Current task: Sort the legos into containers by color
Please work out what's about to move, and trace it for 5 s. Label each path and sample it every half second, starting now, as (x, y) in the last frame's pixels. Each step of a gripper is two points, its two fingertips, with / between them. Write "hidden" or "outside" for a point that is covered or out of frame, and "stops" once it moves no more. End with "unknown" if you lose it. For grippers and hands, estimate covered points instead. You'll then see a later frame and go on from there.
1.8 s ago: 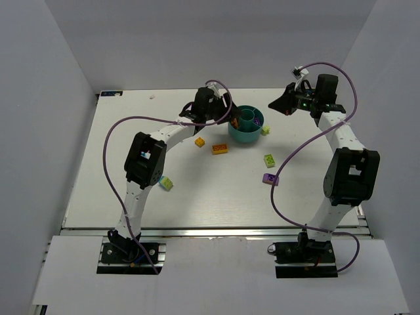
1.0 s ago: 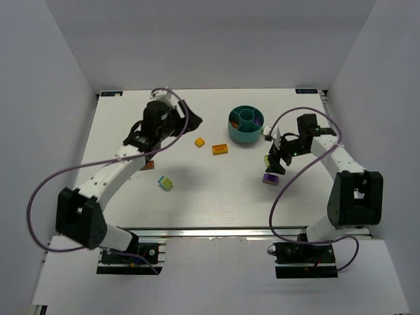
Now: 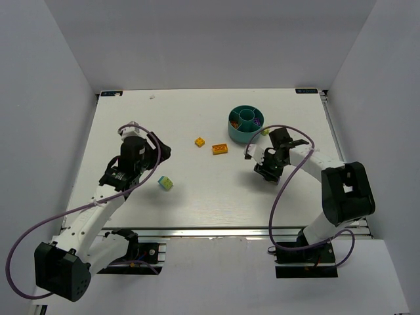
purple lego brick: hidden (262, 168) (266, 119) (258, 107) (262, 108) (260, 111) (258, 116) (258, 117) (258, 117) (258, 117) hidden
long teal lego brick: hidden hidden hidden hidden hidden hidden hidden (142, 160) (142, 160) (142, 160) (155, 145)
brown lego brick: hidden hidden hidden hidden (147, 165) (147, 165) (147, 165) (147, 165) (147, 165) (148, 164) (161, 147)
robot's left gripper: (154, 156)/(169, 148) (150, 157)/(166, 149) (150, 156)/(166, 147) (151, 156)/(167, 147) (152, 153)/(167, 144) (152, 154)/(168, 144) (152, 154)/(165, 146) (130, 157)/(146, 150) (134, 159)/(148, 156) (139, 159)/(146, 158) (154, 142)/(161, 139)
robot's right gripper: (267, 180)/(269, 172) (261, 175)/(262, 169) (265, 103)/(270, 101) (256, 102)/(259, 102) (261, 103)/(263, 103) (259, 106)/(262, 106) (257, 107)/(262, 107) (266, 99)/(274, 90) (261, 116)/(267, 109) (253, 119)/(257, 111) (227, 132)/(230, 126)

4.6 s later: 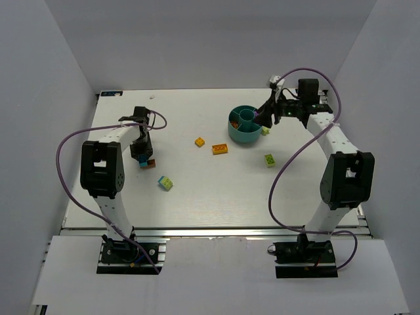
long teal lego brick: (142, 160) (160, 139) (175, 131) (184, 128) (189, 128) (189, 129) (187, 130) (185, 131) (184, 132) (189, 131) (205, 127)
brown lego brick: (148, 164) (166, 141) hidden hidden hidden (197, 131) (203, 130) (218, 124) (234, 114) (236, 119) (236, 118)
robot's left gripper: (139, 159)/(146, 158) (156, 140)/(162, 137) (182, 132)/(186, 128) (184, 129)/(189, 125) (187, 128)/(191, 124) (186, 128)/(191, 124) (186, 130)/(191, 126) (185, 131)/(190, 127) (180, 133)/(185, 128) (181, 133)/(186, 129) (189, 133)/(193, 129)
robot's right gripper: (251, 120)/(256, 112) (224, 133)/(227, 128) (198, 133)/(207, 131) (192, 134)/(202, 132) (192, 132)/(197, 131) (191, 130)/(197, 129) (192, 126)/(198, 125) (199, 126)/(201, 126) (228, 115)/(230, 113) (237, 109)/(239, 108) (231, 113)/(240, 109)

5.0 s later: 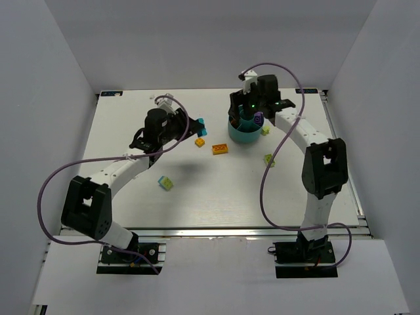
long teal lego brick: (201, 127) hidden hidden hidden (250, 119) (250, 119) hidden hidden (249, 129) stops
robot's left gripper: (198, 128)/(204, 126) (239, 123)/(244, 126) (249, 116)/(255, 119) (245, 115)/(252, 117) (245, 116)/(251, 118) (245, 117)/(251, 119) (243, 120)/(251, 122) (241, 120)/(252, 123) (231, 111)/(235, 111) (165, 150)/(178, 142) (140, 171)/(150, 157)
robot's right gripper: (230, 112)/(245, 105) (275, 97)/(275, 97) (278, 104)/(278, 104) (279, 103)/(280, 103) (279, 103)/(279, 103) (279, 103)/(279, 103) (279, 103)/(279, 103) (279, 104)/(279, 104) (260, 133)/(268, 120) (233, 162)/(232, 146) (177, 191)/(182, 174)

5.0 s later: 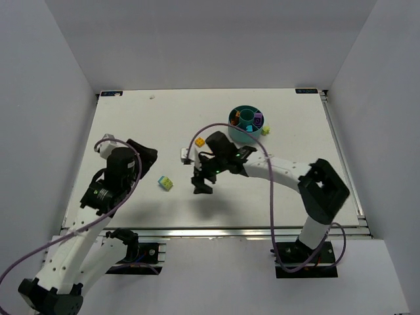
small teal lego brick: (163, 182) (163, 182) hidden (166, 178) (182, 165) (205, 150) (206, 148) (205, 146) (204, 145) (204, 141) (205, 140)
lime green lego brick: (167, 184) (167, 184) (167, 184) hidden (187, 165) (210, 149) (212, 147) (211, 145) (210, 144) (210, 140) (211, 139)
robot's left gripper: (144, 163)/(155, 150) (133, 179)/(144, 165) (129, 184)/(140, 169) (131, 183)/(141, 168) (151, 169)/(161, 157) (196, 145)/(200, 135) (203, 139)/(204, 132) (203, 143)/(205, 136) (203, 142)/(204, 136) (205, 146)/(207, 139) (206, 144)/(206, 139)
robot's right gripper: (194, 192)/(194, 173) (159, 191)/(168, 176) (161, 189)/(171, 177) (161, 188)/(163, 182) (191, 154)/(192, 148) (209, 156)/(209, 147) (209, 151)/(209, 143) (207, 150)/(208, 143) (207, 149)/(207, 141) (206, 146)/(207, 138) (207, 144)/(207, 136)

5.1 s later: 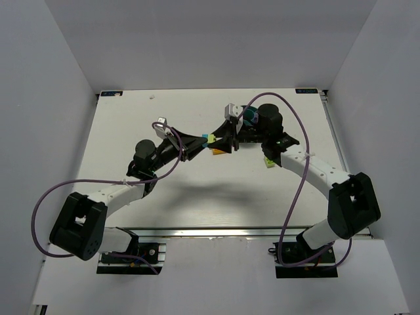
small teal lego brick: (205, 140) (204, 135) (205, 136) (205, 139) (204, 140) (206, 137) (215, 142) (215, 159) (213, 157) (215, 158) (216, 159)
lime green lego brick: (211, 139) (232, 126) (245, 98) (243, 99) (244, 107) hidden hidden hidden hidden hidden hidden
robot's left gripper: (206, 143)/(206, 138) (205, 137)/(205, 133) (206, 140)/(207, 136) (204, 142)/(206, 138) (204, 143)/(207, 139) (207, 138)/(209, 134) (215, 147)/(219, 145) (212, 159)/(216, 162) (212, 155)/(216, 161) (215, 156)/(219, 162) (215, 157)/(220, 164)
robot's right gripper: (208, 144)/(209, 136) (228, 130)/(231, 123) (242, 95)/(248, 93) (243, 97)/(249, 98) (243, 105)/(250, 105) (241, 104)/(254, 105) (245, 105)/(255, 96) (235, 134)/(235, 125) (222, 160)/(216, 146) (221, 165)/(214, 151) (220, 165)/(214, 153)

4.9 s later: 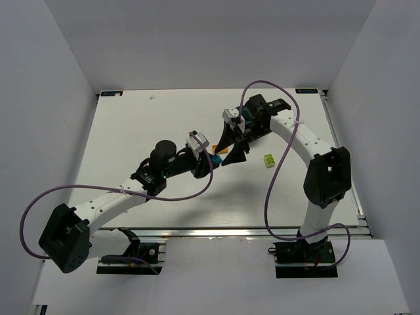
small teal lego brick: (216, 159) (217, 159) (217, 159) (224, 153) (236, 133) (240, 126) (241, 127) hidden (252, 128) (252, 128) hidden
robot's left gripper: (215, 157)/(219, 164) (215, 156)/(220, 163) (216, 156)/(220, 163) (206, 146)/(218, 157) (188, 149)/(203, 150) (185, 150)/(200, 149) (184, 149)/(199, 148) (185, 149)/(200, 148) (189, 152)/(203, 147) (189, 148)/(201, 138) (193, 147)/(205, 138)
robot's right gripper: (220, 164)/(214, 153) (220, 166)/(213, 152) (218, 162)/(215, 155) (224, 156)/(223, 150) (239, 132)/(240, 125) (241, 127)/(243, 120) (242, 128)/(244, 121) (242, 128)/(244, 118) (236, 127)/(244, 110) (244, 124)/(249, 112) (246, 127)/(253, 112)

